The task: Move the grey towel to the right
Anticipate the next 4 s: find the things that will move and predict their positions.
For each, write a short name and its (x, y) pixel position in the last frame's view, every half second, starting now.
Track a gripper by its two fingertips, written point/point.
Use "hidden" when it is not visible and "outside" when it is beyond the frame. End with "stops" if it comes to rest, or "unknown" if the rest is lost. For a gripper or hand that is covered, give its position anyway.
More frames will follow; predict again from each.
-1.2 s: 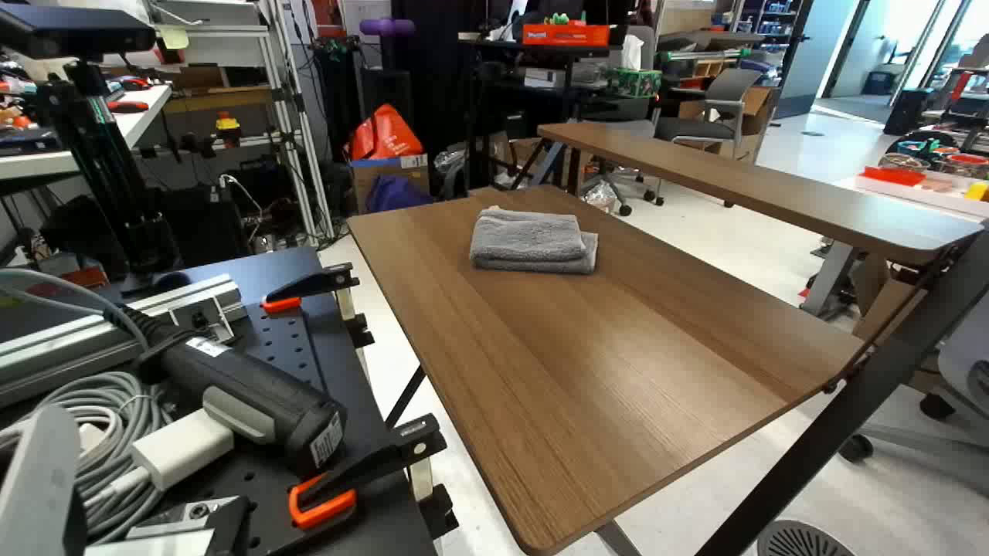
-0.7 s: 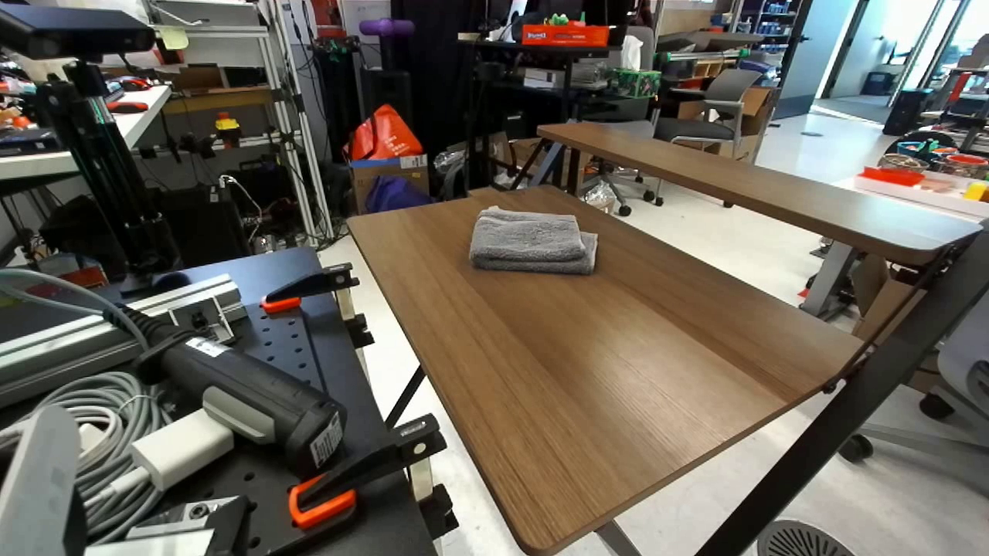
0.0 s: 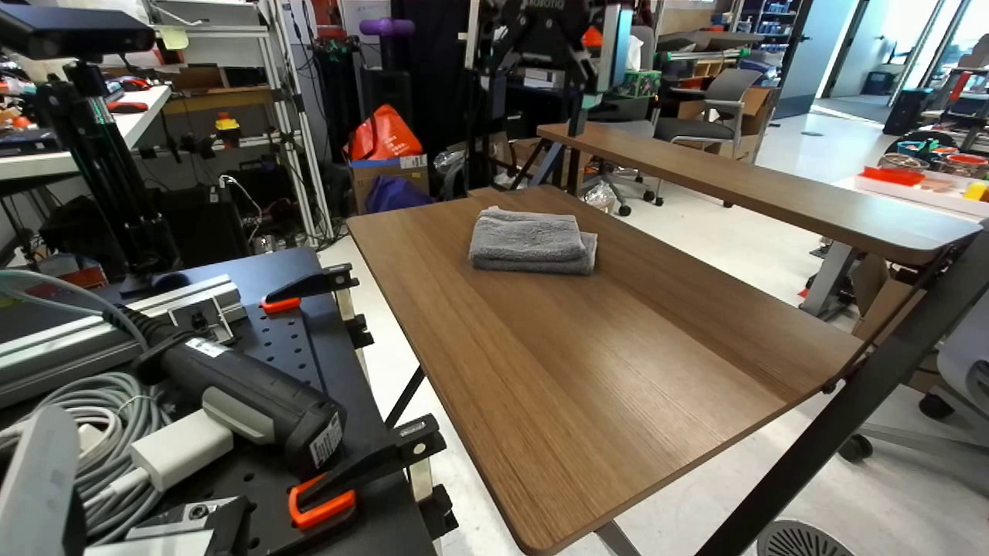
grey folded towel: (533, 242) (533, 242) (533, 242) (533, 242) (532, 242) (535, 245) (544, 275) (556, 325) (567, 375)
robot gripper: (484, 128)/(575, 136) (478, 173)/(562, 184) (491, 192)/(555, 206) (488, 207)/(544, 220) (484, 220)/(535, 231) (488, 228)/(538, 237) (499, 248)/(549, 263) (515, 281)/(564, 308) (530, 314)/(579, 352)

